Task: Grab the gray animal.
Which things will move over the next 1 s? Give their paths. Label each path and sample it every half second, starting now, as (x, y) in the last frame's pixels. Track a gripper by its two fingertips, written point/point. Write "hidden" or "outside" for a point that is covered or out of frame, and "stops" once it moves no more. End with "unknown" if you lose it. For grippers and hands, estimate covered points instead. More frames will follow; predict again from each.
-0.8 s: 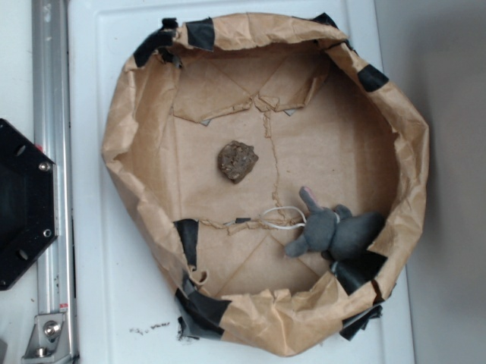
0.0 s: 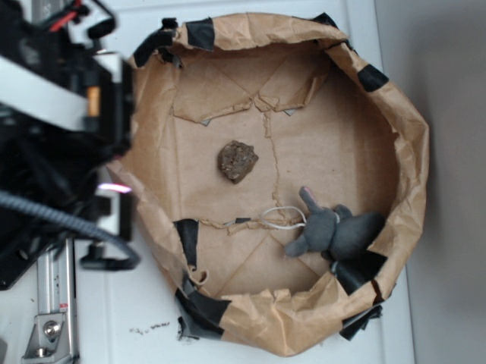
robot's right gripper: (119, 101)/(120, 204) (300, 110)/(291, 195) (359, 201)/(344, 275)

